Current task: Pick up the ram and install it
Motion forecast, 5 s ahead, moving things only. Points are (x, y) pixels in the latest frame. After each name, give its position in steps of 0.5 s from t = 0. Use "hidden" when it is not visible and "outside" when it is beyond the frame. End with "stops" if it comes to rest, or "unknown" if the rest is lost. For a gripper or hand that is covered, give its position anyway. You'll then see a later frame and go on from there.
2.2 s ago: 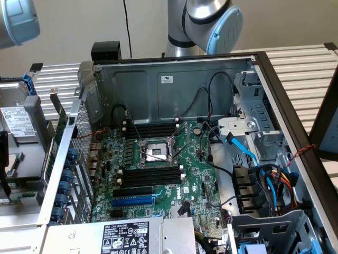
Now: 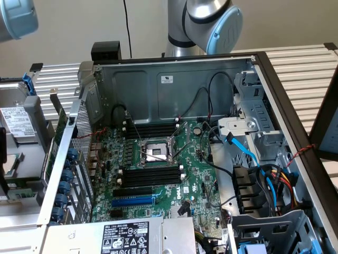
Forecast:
green RAM stick: (8, 196) (8, 195) (8, 195) (8, 194) (7, 193) (7, 191) (7, 189) (6, 188) (6, 186) stops

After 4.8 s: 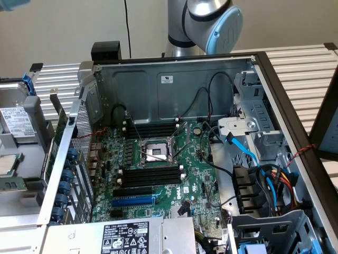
green RAM stick: (5, 185) (5, 184) (5, 183) (5, 183) (5, 183) (5, 183) (5, 181) (4, 180) (4, 178) (4, 177) (4, 175)

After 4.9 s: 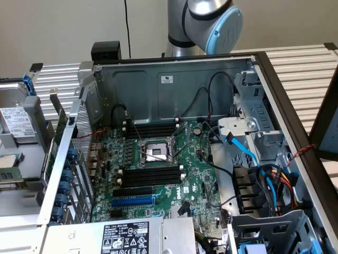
green RAM stick: (4, 175) (3, 174) (3, 172) (3, 171) (3, 168) (2, 163) (2, 157) (2, 152) (1, 148) (1, 144) (1, 142)

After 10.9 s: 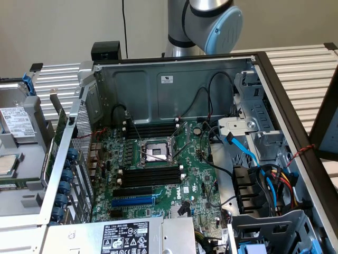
green RAM stick: hidden hidden hidden hidden hidden (1, 120) (1, 119) (2, 117) (3, 116) (5, 116) (7, 116)

